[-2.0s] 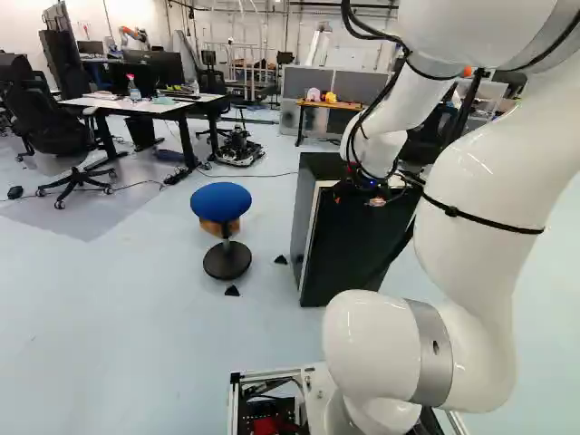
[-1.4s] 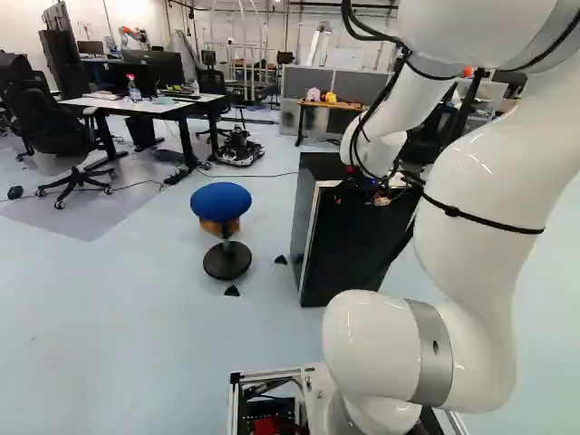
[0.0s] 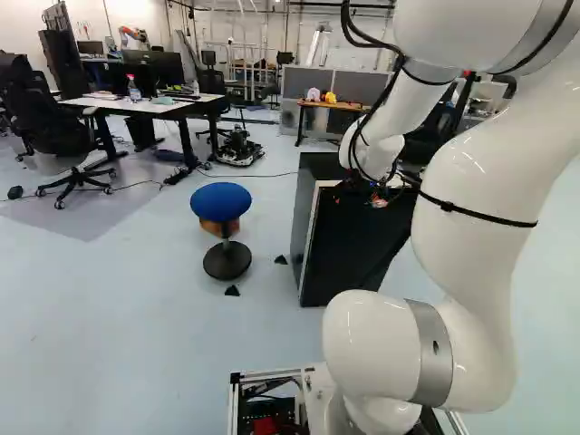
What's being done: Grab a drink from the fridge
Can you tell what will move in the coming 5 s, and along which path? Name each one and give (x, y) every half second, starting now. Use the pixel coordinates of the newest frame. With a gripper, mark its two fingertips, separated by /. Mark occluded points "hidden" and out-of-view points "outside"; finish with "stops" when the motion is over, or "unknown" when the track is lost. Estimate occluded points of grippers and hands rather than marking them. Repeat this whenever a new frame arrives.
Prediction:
robot's right gripper: (337, 199)/(371, 198) (339, 202)/(374, 201) (343, 204)/(379, 204) (344, 196)/(381, 196) (342, 180)/(379, 180) (342, 167)/(379, 167) (341, 157)/(376, 157) (342, 153)/(377, 155) (345, 150)/(379, 154) (342, 155)/(374, 159) (339, 160)/(371, 164)

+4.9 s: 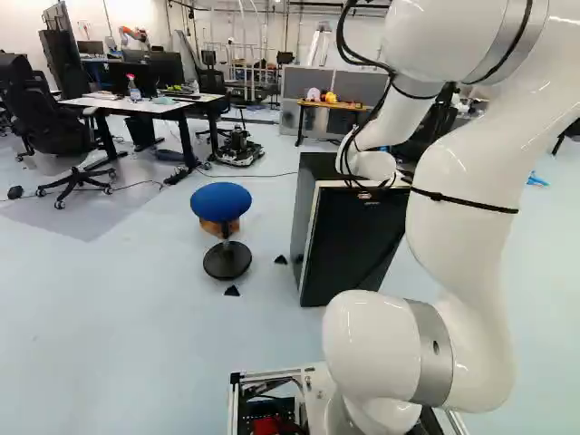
robot's right gripper: (340, 159)/(371, 164) (338, 161)/(369, 165) (337, 163)/(367, 167) (338, 162)/(368, 166) (340, 161)/(368, 165) (348, 161)/(360, 163) (350, 154)/(361, 155) (350, 152)/(361, 154) (346, 153)/(357, 154) (338, 155)/(350, 156) (327, 161)/(340, 162)

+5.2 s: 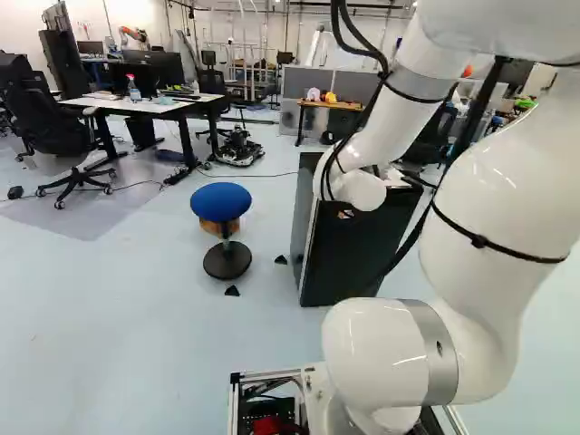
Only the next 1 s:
robot's right gripper: (323, 166)/(336, 167) (314, 179)/(328, 179) (310, 189)/(324, 189)

